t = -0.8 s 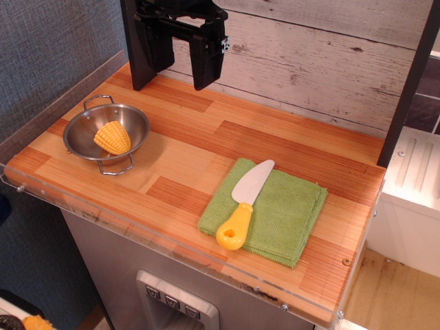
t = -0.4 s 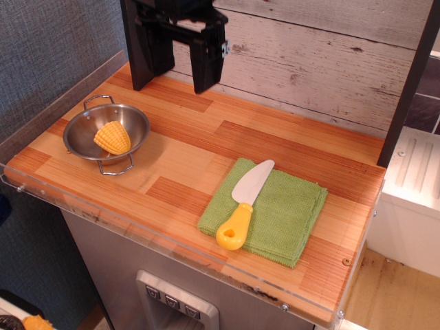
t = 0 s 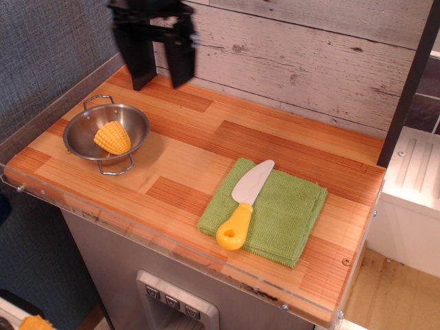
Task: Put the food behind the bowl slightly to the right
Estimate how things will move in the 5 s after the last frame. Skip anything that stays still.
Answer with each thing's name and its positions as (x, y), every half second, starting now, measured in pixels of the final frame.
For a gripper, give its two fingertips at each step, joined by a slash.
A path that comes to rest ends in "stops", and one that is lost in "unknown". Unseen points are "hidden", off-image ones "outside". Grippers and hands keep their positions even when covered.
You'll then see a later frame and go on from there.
yellow toy corn piece: (113, 138) (113, 138) (113, 138) (113, 138) (109, 134) (107, 131) (105, 82) (143, 87) (171, 94) (175, 98) (175, 98)
black robot gripper: (142, 74)/(181, 84) (94, 93)/(133, 107) (68, 108)/(106, 125) (73, 119)/(111, 135) (83, 131)/(119, 144) (89, 136)/(123, 149) (88, 91)/(124, 100) (126, 94)/(159, 103) (154, 100)/(185, 110) (158, 105)/(190, 116) (151, 92)/(186, 102)

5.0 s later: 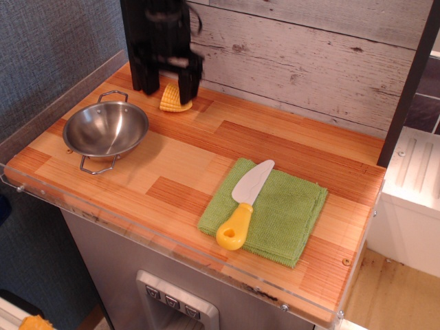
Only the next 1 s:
black robot gripper: (151, 92)/(186, 102) (137, 84)/(175, 97) (123, 77)/(163, 91)

